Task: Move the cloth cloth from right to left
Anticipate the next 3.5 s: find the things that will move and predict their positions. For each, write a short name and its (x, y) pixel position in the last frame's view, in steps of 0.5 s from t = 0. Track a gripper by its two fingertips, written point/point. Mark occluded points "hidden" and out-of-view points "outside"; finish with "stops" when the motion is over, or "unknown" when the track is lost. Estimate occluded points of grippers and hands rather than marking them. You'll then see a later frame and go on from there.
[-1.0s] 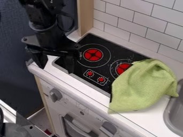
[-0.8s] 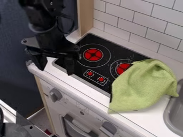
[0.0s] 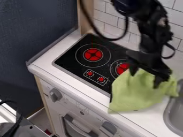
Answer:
green cloth: (142, 86) (144, 87) (137, 83) (98, 69) (75, 64) (72, 58) (70, 51) (70, 55)
black robot gripper: (132, 76)/(155, 88) (142, 86)/(162, 97) (130, 78)/(148, 88) (90, 66)/(108, 73) (65, 64)/(83, 70) (60, 45)/(79, 51) (53, 29)/(74, 41) (59, 20)/(82, 30)

